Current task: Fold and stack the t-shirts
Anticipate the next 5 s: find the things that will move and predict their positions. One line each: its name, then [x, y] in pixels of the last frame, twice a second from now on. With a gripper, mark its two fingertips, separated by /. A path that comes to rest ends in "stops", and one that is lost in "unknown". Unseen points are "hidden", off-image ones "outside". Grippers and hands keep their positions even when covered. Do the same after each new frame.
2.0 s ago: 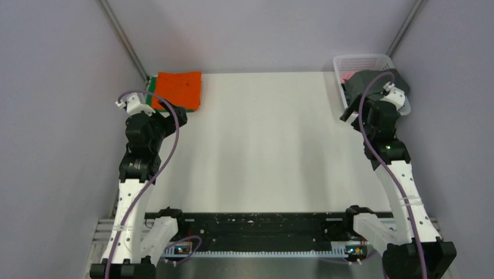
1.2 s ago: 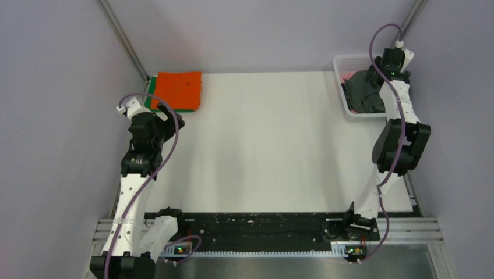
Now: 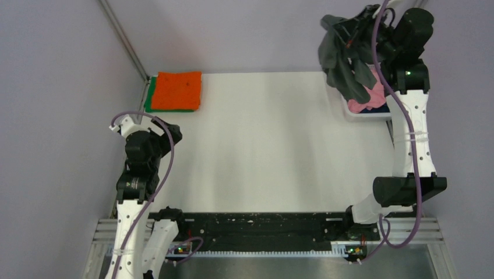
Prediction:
dark grey t-shirt: [347, 59] [253, 97] [252, 146] [252, 146] [252, 146] [252, 147] [247, 147] [245, 107] [260, 127] [257, 156] [260, 153]
robot's left gripper: [159, 141]/[176, 126] [161, 144]/[178, 129] [183, 157]/[200, 144] [201, 157]/[214, 147] [210, 146]/[214, 143] [207, 146]/[207, 146] [200, 131]/[200, 131] [165, 97]/[165, 97] [145, 88]/[145, 88] [184, 99]/[197, 93] [187, 121]/[206, 111]
robot's right gripper: [334, 24]/[334, 24] [291, 61]/[292, 61] [299, 121]/[320, 121] [260, 133]/[278, 127] [232, 119]/[247, 110] [235, 121]/[238, 119] [258, 101]/[258, 101] [322, 47]/[322, 47] [362, 55]/[363, 55] [302, 91]/[314, 91] [291, 111]/[312, 113]

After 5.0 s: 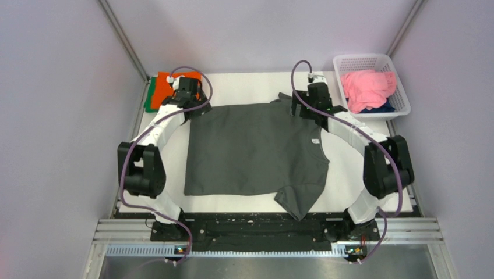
dark grey t-shirt: [260, 153] [260, 153] [266, 139] [269, 132] [269, 132] [269, 132] [269, 132] [269, 131] [265, 117] [266, 104] [282, 137]
robot's left gripper: [187, 119]/[205, 110] [203, 153]/[221, 144] [214, 135]/[230, 126] [208, 130]/[226, 121] [188, 168]/[202, 158] [197, 169]/[203, 163] [200, 166]/[200, 166] [199, 166]/[199, 166] [185, 109]/[185, 109] [150, 79]/[150, 79] [164, 83]/[164, 83]
robot's right gripper: [291, 111]/[312, 112] [292, 143]/[311, 145] [298, 122]/[316, 128] [308, 114]/[327, 120] [307, 143]/[328, 147] [304, 154]/[325, 157] [298, 180]/[310, 178] [305, 181]/[305, 181] [326, 111]/[326, 111] [382, 62]/[382, 62] [374, 58]/[375, 58]

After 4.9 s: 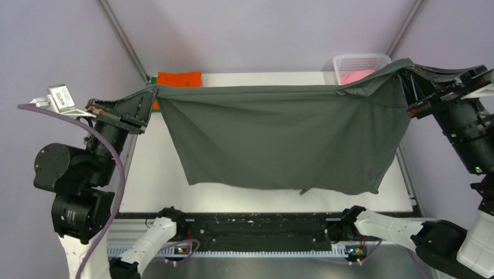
dark grey t-shirt: [284, 133] [270, 157] [263, 154] [262, 149] [262, 148] [262, 147] [262, 146] [263, 146] [268, 133] stops
robot's left gripper: [154, 84]/[154, 84] [196, 96]/[196, 96] [209, 102]/[209, 102] [204, 92]/[218, 81] [213, 107]/[230, 98] [209, 123]/[226, 114] [208, 125]/[225, 116] [209, 131]/[227, 123] [214, 123]/[231, 115] [194, 155]/[212, 143] [190, 172]/[199, 163]
robot's right gripper: [397, 60]/[397, 60] [328, 84]/[328, 84] [309, 97]/[309, 97] [299, 86]/[313, 83] [284, 106]/[302, 106] [273, 93]/[289, 94] [284, 98]/[302, 100] [297, 124]/[317, 127] [300, 106]/[319, 108] [304, 119]/[326, 122] [301, 141]/[323, 143]

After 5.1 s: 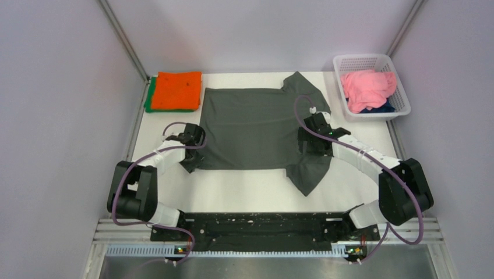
robot's left gripper: [193, 170]/[197, 166] [196, 165]/[196, 165] [197, 164]/[197, 164] [196, 179]/[196, 179] [200, 154]/[200, 154] [199, 143]/[199, 143] [199, 134]/[199, 134] [203, 131]/[203, 131] [196, 133]/[211, 120] [209, 137]/[225, 125] [206, 146]/[223, 135]
robot's right gripper: [302, 151]/[324, 152] [298, 184]/[311, 181] [300, 188]/[305, 187] [307, 204]/[307, 204] [306, 173]/[306, 173] [314, 149]/[315, 149] [313, 133]/[313, 133] [311, 123]/[312, 122] [307, 113]/[325, 100] [295, 136]/[316, 136] [296, 148]/[316, 149]

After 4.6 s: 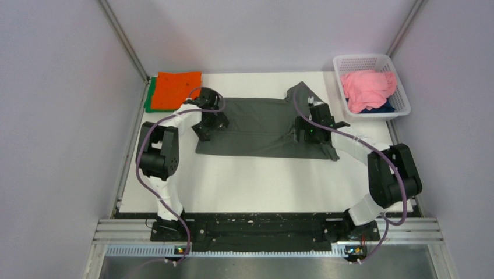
dark grey t-shirt: [269, 126] [267, 143] [265, 160] [265, 161] [265, 161] [265, 161] [264, 162] [264, 166] [263, 171] stops
robot's left gripper: [209, 139]/[225, 127] [205, 150]/[221, 139] [197, 177]/[214, 164] [188, 133]/[204, 123] [195, 131]/[203, 127] [200, 131]/[200, 131] [201, 133]/[201, 133] [199, 142]/[199, 142] [195, 155]/[195, 155] [183, 167]/[194, 159] [206, 156]/[221, 146]
robot's right gripper: [296, 139]/[316, 140] [297, 153]/[317, 155] [302, 174]/[323, 178] [295, 123]/[316, 127] [289, 106]/[307, 109] [291, 111]/[303, 112] [298, 114]/[298, 114] [305, 122]/[305, 122] [308, 155]/[310, 154] [300, 174]/[320, 173] [292, 169]/[313, 172]

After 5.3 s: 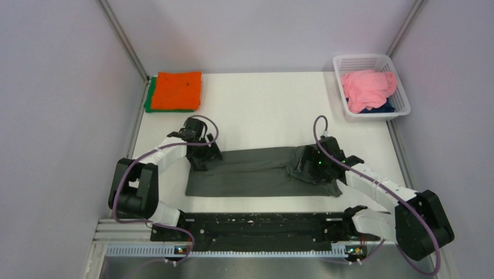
dark grey t-shirt: [262, 173] [258, 162] [254, 140] [252, 142] [252, 142] [252, 142] [252, 142] [252, 142] [252, 142] [251, 145] [252, 150]
robot's left gripper: [207, 168]/[222, 159] [214, 178]/[229, 168] [241, 179]/[257, 171] [253, 172]/[273, 169] [234, 184]/[255, 183] [247, 187]/[267, 187] [253, 194]/[273, 197] [236, 193]/[257, 191] [234, 200]/[244, 196] [242, 201]/[242, 201] [246, 207]/[246, 207]
robot's right gripper: [296, 170]/[315, 177] [288, 138]/[306, 145] [259, 103]/[274, 101] [237, 102]/[250, 95] [274, 102]/[295, 98] [282, 146]/[301, 145] [283, 163]/[300, 163] [284, 179]/[299, 179] [282, 188]/[293, 189] [282, 193]/[284, 193] [286, 200]/[286, 200]

